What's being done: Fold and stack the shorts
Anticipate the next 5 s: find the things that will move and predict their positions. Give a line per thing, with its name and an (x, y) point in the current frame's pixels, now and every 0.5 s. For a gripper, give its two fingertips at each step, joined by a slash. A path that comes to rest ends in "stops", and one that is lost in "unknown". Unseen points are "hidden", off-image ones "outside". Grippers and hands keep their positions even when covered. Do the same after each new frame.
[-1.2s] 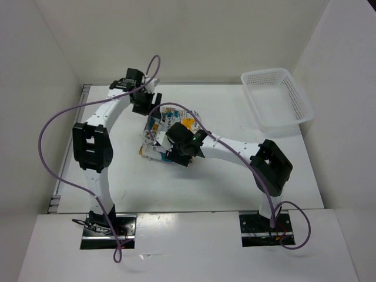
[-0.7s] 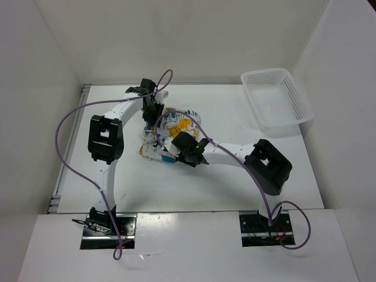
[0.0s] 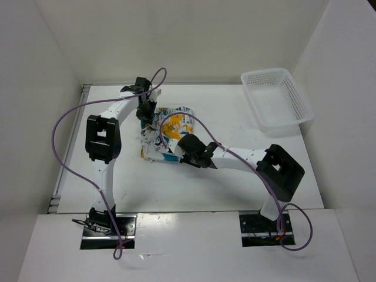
patterned white, yellow and teal shorts: (168, 136) (168, 136) (168, 136) (168, 136) (168, 136) (168, 135) (168, 135) (168, 136) (171, 139) (175, 143) (175, 142)
robot's left gripper: (149, 124)/(151, 124) (143, 113)/(156, 116) (140, 132)/(152, 135) (147, 142)/(148, 142) (143, 154)/(143, 154) (138, 145)/(148, 147) (143, 118)/(154, 120) (148, 119)/(150, 119) (149, 120)/(149, 120) (156, 122)/(165, 124) (164, 131)/(164, 131)
robot's right gripper: (195, 158)/(195, 158) (185, 144)/(194, 130) (188, 116)/(199, 116) (187, 117)/(194, 119) (188, 118)/(188, 118) (184, 113)/(194, 115) (196, 138)/(203, 137) (191, 159)/(193, 159) (196, 165)/(196, 165) (201, 168)/(201, 168) (201, 167)/(201, 167)

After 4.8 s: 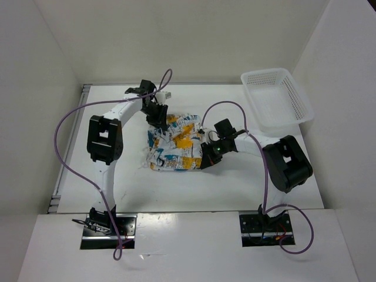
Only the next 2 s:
robot's left gripper: (163, 129)/(166, 130) (160, 122)/(160, 122) (153, 123)/(163, 125) (102, 86)/(123, 88) (70, 136)/(91, 131)
robot's right gripper: (201, 167)/(201, 167) (201, 167)/(201, 167) (197, 169)/(206, 162) (231, 107)/(248, 102) (248, 112)/(267, 109)

